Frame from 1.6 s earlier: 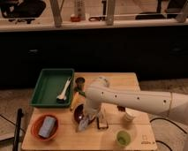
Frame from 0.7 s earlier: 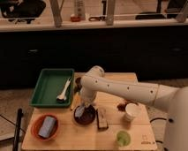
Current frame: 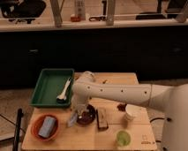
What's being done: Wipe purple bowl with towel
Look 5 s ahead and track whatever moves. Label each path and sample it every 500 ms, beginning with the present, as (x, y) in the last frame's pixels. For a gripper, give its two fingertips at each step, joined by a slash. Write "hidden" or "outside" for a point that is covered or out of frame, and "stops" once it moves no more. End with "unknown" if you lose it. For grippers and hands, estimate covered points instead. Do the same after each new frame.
blue-gray towel: (73, 119) (78, 116) (82, 112) (81, 111) (75, 115) (80, 121) (87, 119) (85, 113) (75, 115) (76, 120) (85, 123)
robot's right gripper: (77, 115)/(76, 114) (88, 119)/(87, 118) (92, 111)/(90, 110) (85, 106)/(84, 105) (77, 112)/(76, 111) (83, 118)/(81, 117) (93, 116)/(92, 116) (89, 108)/(88, 107) (78, 108)/(76, 108) (79, 116)/(78, 116) (90, 120)/(89, 119)

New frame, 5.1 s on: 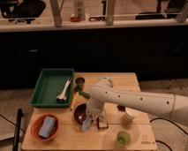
blue-gray towel: (87, 123) (83, 116) (80, 114) (77, 118) (81, 119) (83, 117) (82, 116) stops
robot's right gripper: (91, 119)/(90, 119) (89, 109)/(88, 108) (80, 109)/(79, 108) (78, 115)/(77, 115) (85, 116)/(84, 115) (86, 112)/(85, 112) stops

